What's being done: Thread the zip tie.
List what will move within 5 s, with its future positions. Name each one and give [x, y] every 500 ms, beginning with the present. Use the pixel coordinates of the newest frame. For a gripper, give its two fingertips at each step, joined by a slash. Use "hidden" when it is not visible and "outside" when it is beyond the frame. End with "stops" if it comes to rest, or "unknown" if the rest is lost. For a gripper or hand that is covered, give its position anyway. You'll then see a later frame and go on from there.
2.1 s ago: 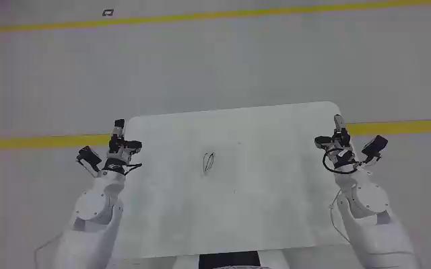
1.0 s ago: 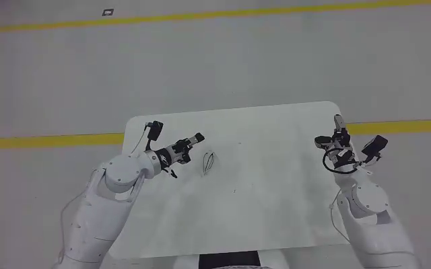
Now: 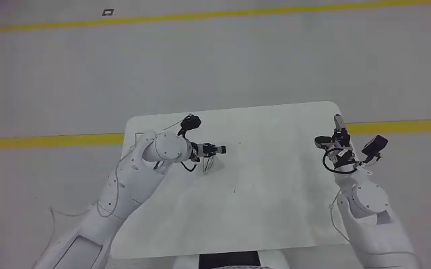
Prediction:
robot's left gripper: [196, 154]/[226, 149] [188, 153]/[221, 156] [184, 153]/[218, 160] [185, 154]/[218, 165] [187, 152]/[220, 163] [189, 149]/[222, 161] [196, 152]/[216, 159] [204, 159]/[208, 161] [205, 163]/[207, 164] [203, 161]/[211, 164] [206, 160]/[208, 161]

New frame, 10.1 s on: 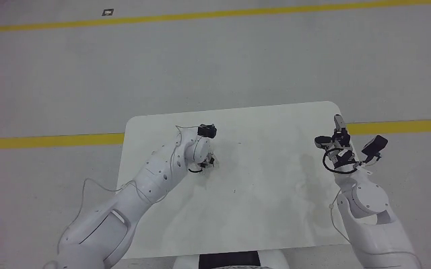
black zip tie: [206, 162] [204, 162] [198, 161] [187, 160] [180, 158] [175, 159] [178, 159] [182, 158] [184, 158] [186, 157] [188, 158]
robot's left gripper: [206, 160]/[206, 160] [205, 158]/[205, 158] [201, 155]/[201, 155] [195, 156]/[196, 156] [186, 150]/[186, 150] [183, 155]/[183, 155] [187, 154]/[188, 154] [189, 154]/[189, 154] [191, 152]/[191, 152] [191, 153]/[192, 153] [195, 154]/[195, 154]
robot's right gripper: [339, 114]/[320, 137] [339, 114]/[320, 137] [339, 114]/[320, 137] [339, 114]/[320, 137] [308, 111]/[297, 138] [269, 119]/[269, 146] [251, 128]/[256, 154] [225, 136]/[234, 162] [220, 142]/[227, 173] [217, 143]/[223, 176] [209, 137]/[216, 171]

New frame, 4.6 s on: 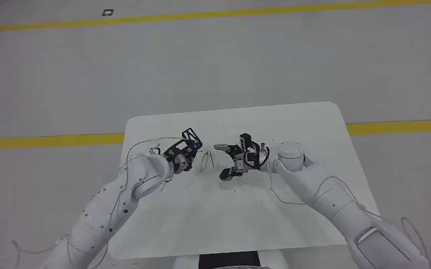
black zip tie: [187, 157] [188, 158] [189, 159] [190, 159] [190, 159] [191, 159] [193, 159] [193, 158] [203, 153] [210, 143] [213, 137]
robot's left gripper: [193, 153]/[193, 154] [195, 154]/[195, 154] [197, 157]/[197, 158] [197, 157]/[197, 157] [197, 157]/[197, 157] [197, 157]/[197, 157] [197, 157]/[197, 157] [197, 157]/[197, 157] [190, 149]/[203, 166] [175, 143]/[199, 165] [171, 150]/[186, 148]
robot's right gripper: [215, 144]/[221, 177] [209, 137]/[216, 171] [211, 134]/[214, 168] [210, 134]/[214, 169] [206, 147]/[208, 160] [204, 150]/[205, 156] [203, 151]/[203, 154] [203, 153]/[203, 153] [206, 149]/[206, 149] [213, 140]/[213, 140] [218, 135]/[218, 135]

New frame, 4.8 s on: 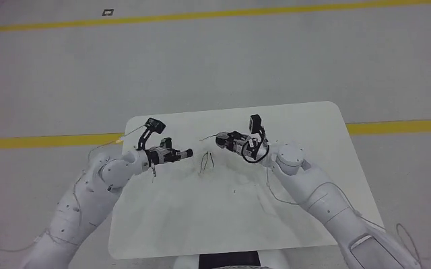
black zip tie: [213, 137] [212, 138] [208, 140] [202, 145] [196, 150] [195, 156] [193, 160] [191, 161] [191, 158] [189, 161] [189, 165]
robot's left gripper: [169, 143]/[193, 153] [174, 151]/[184, 146] [182, 158]/[176, 139] [186, 164]/[177, 143] [189, 167]/[175, 145] [191, 169]/[176, 147] [195, 171]/[180, 148] [197, 173]/[183, 150] [199, 173]/[185, 150] [198, 173]/[184, 151] [199, 169]/[194, 159]
robot's right gripper: [216, 135]/[216, 135] [216, 137]/[216, 137] [210, 141]/[210, 141] [208, 142]/[208, 142] [203, 149]/[203, 149] [204, 154]/[204, 154] [202, 158]/[202, 159] [200, 159]/[200, 160] [201, 156]/[201, 156] [197, 161]/[197, 161] [198, 165]/[198, 166]

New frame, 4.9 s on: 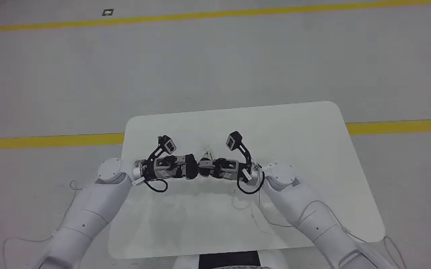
black zip tie: [189, 165] [189, 165] [189, 166] [189, 167] [189, 167] [186, 168] [187, 167] [154, 153] stops
robot's left gripper: [199, 170]/[192, 156] [200, 168]/[198, 163] [200, 168]/[199, 166] [200, 168]/[199, 167] [200, 168]/[200, 168] [197, 167]/[197, 167] [198, 167]/[198, 166] [165, 150]/[165, 150] [162, 148]/[162, 148] stops
robot's right gripper: [198, 164]/[198, 164] [199, 169]/[199, 169] [200, 168]/[200, 168] [200, 168]/[200, 168] [200, 168]/[199, 168] [207, 159]/[205, 167] [219, 152]/[212, 171] [219, 152]/[212, 171] [199, 156]/[212, 169] [188, 164]/[212, 168] [185, 159]/[216, 161]

